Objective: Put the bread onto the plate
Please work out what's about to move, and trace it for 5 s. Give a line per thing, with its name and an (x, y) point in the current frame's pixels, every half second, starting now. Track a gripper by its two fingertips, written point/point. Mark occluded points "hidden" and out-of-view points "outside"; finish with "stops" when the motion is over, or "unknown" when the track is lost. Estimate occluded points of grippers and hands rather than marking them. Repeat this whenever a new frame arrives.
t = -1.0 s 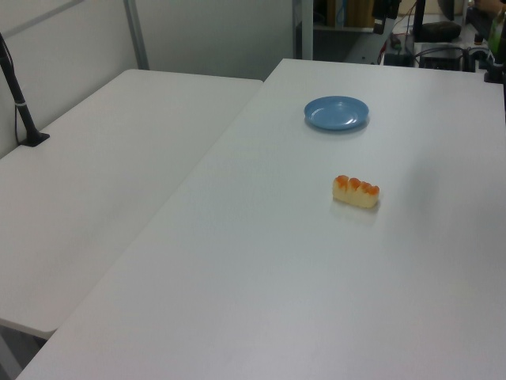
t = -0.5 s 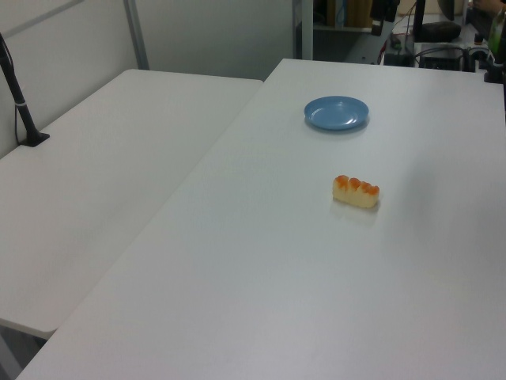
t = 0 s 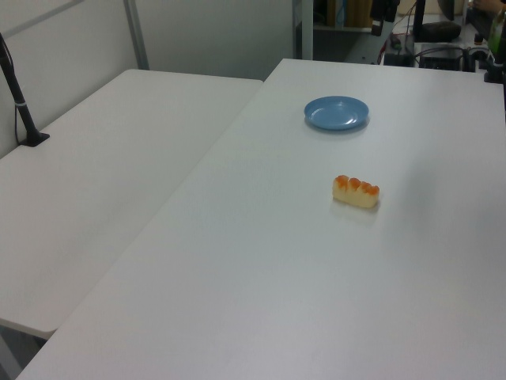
yellow bread with orange top: (356, 192) (356, 192) (356, 192) (356, 192) (356, 192) (356, 192) (356, 195) (352, 177) (348, 104) (349, 97) (341, 103)
gripper: (389, 22)/(376, 36) (387, 24)/(375, 37) (387, 31)/(374, 43) (384, 79)/(376, 92) (366, 127)/(352, 142) (363, 161)/(352, 177) (356, 181)/(346, 201) (346, 185)/(343, 191) (348, 99)/(347, 102) (345, 97)/(345, 98) (337, 106)/(336, 108)

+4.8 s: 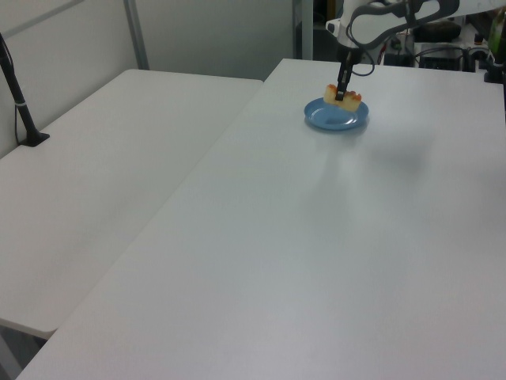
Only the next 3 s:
yellow bread with orange top: (342, 98) (338, 111) (333, 115) stops
gripper: (339, 99)/(338, 101) (335, 111)/(334, 115) (336, 92)/(330, 107) (356, 64)/(347, 78) (408, 21)/(397, 31) (415, 17)/(404, 26) (396, 25)/(388, 36)

